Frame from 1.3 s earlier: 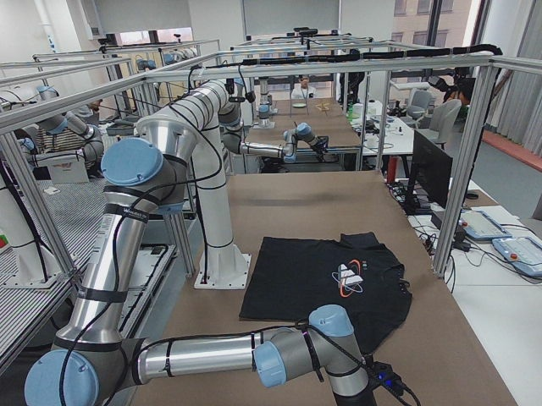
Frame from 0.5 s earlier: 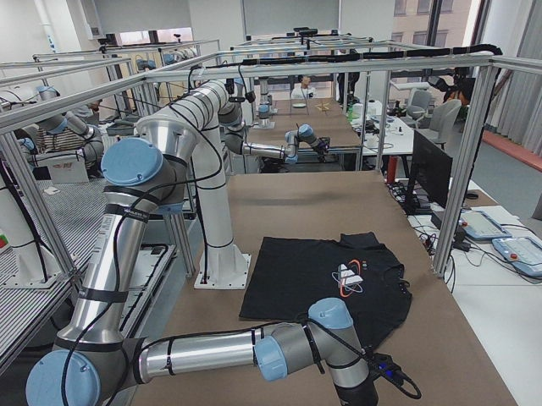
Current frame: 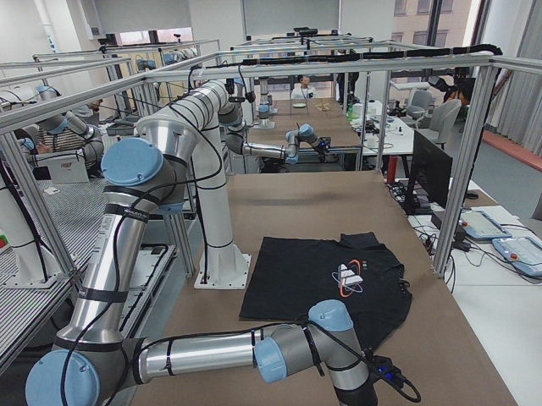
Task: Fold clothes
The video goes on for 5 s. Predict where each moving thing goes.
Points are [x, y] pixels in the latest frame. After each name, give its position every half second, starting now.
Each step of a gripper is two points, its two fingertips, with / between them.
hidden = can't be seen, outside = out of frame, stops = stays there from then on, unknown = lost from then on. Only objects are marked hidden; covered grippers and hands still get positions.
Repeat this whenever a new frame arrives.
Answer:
left gripper: [324, 163]/[326, 162] [332, 168]/[334, 167] [340, 172]/[343, 171] [349, 178]/[352, 177] [362, 190]/[365, 188] [371, 200]/[375, 198] [372, 205]/[376, 204] [373, 210]/[376, 209] stops
right gripper: outside outside outside [428, 402]/[436, 402] [415, 383]/[422, 381] [401, 367]/[408, 365] [387, 365]/[393, 363] [372, 363]/[377, 360] [364, 348]/[369, 346] [360, 326]/[364, 324] [357, 304]/[360, 303]

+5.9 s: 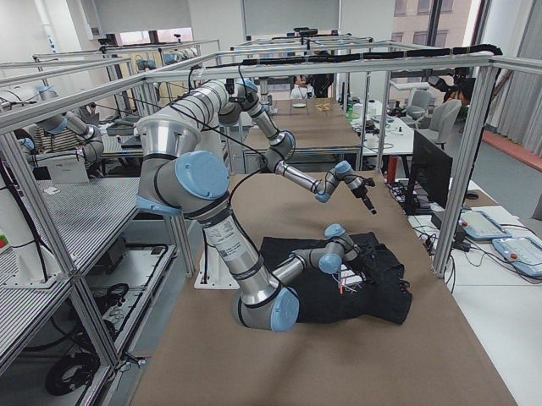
left gripper: [373, 215]/[377, 213] [373, 216]/[376, 214] [369, 221]/[373, 220] [366, 229]/[369, 227] [362, 235]/[366, 233] [361, 237]/[364, 235] [362, 237]/[365, 236] [362, 239]/[365, 238] [360, 246]/[363, 244] [358, 253]/[360, 251] [359, 256]/[362, 254]
right gripper: [372, 283]/[375, 282] [373, 290]/[378, 288] [371, 293]/[376, 291] [367, 295]/[372, 293] [364, 297]/[369, 295] [364, 297]/[369, 295] [365, 298]/[370, 296] [365, 299]/[370, 297] [364, 301]/[369, 299] stops

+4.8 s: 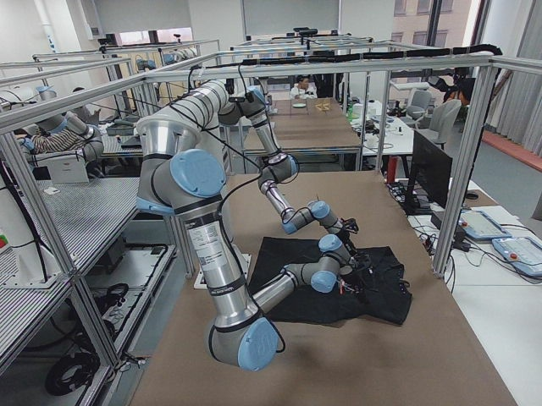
left gripper: [357, 256]/[359, 255] [361, 255]/[364, 253] [370, 252]/[374, 251] [383, 248]/[386, 246] [388, 249]/[392, 247] [388, 250]/[391, 249] [388, 250]/[390, 248] [389, 247]/[392, 245] [391, 244]/[394, 241] [385, 239]/[389, 237] [370, 233]/[373, 231]
right gripper: [362, 303]/[368, 301] [361, 303]/[366, 301] [361, 302]/[366, 300] [362, 300]/[367, 298] [362, 300]/[368, 298] [362, 302]/[367, 300] [361, 303]/[366, 301] [361, 302]/[365, 301] [360, 302]/[364, 300] [356, 299]/[361, 297] [349, 292]/[353, 290]

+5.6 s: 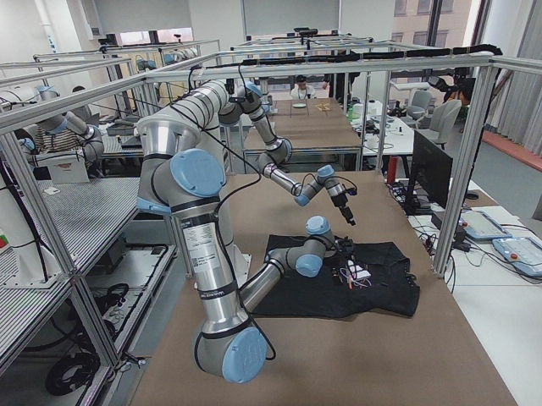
left gripper: [352, 226]/[356, 224] [334, 218]/[338, 217] [323, 212]/[326, 211] [322, 212]/[326, 211] [322, 212]/[325, 211] [322, 212]/[325, 211] [322, 212]/[325, 211] [321, 212]/[325, 211] [316, 213]/[319, 212] [310, 214]/[314, 213] [294, 223]/[298, 221]
right gripper: [340, 283]/[345, 282] [323, 290]/[328, 289] [307, 297]/[312, 295] [293, 302]/[298, 300] [280, 307]/[285, 306] [268, 312]/[273, 310] [264, 314]/[269, 313] [261, 316]/[265, 315] [263, 311]/[266, 310] [264, 306]/[268, 305] [268, 304]/[271, 303]

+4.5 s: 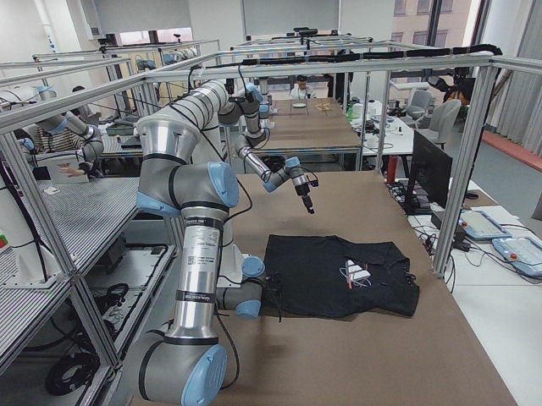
black printed t-shirt: [335, 277] [337, 277] [337, 277] [337, 277] [337, 277] [336, 277] [332, 273] [328, 270] [324, 268] [314, 273] [324, 276]
left gripper: [310, 214]/[314, 213] [294, 223]/[298, 222] [285, 228]/[289, 227] [279, 233]/[283, 232] [275, 236]/[278, 235] [274, 234]/[277, 233] [271, 225]/[274, 225] [268, 217]/[271, 217] [266, 210]/[268, 210] [266, 210]/[268, 210] [287, 217]/[290, 216]
right gripper: [264, 306]/[268, 305] [268, 304]/[271, 303] [269, 303]/[272, 303] [270, 303]/[273, 302] [270, 303]/[274, 302] [270, 299]/[273, 298] [266, 288]/[269, 287] [262, 277]/[265, 276] [259, 269]/[263, 269] [265, 283]/[268, 282] [293, 294]/[296, 293]

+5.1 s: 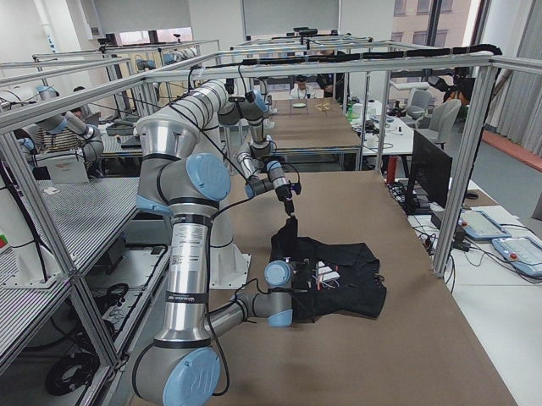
black printed t-shirt: [326, 277] [332, 276] [337, 276] [341, 276] [342, 276] stops
left gripper: [292, 218]/[295, 217] [307, 218]/[310, 217] [323, 218]/[325, 216] [333, 217]/[336, 216] [336, 217]/[339, 215] [340, 217]/[342, 215] [340, 217]/[343, 215] [341, 217]/[343, 215] [342, 217]/[344, 216] stops
right gripper: [299, 296]/[302, 295] [317, 302]/[320, 300] [335, 307]/[339, 306] [348, 308]/[352, 306] [353, 302]/[357, 300] [358, 296]/[362, 294] [359, 294]/[363, 292] [361, 292]/[364, 290] [362, 290]/[366, 288] [366, 290]/[369, 288] [369, 290]/[373, 288]

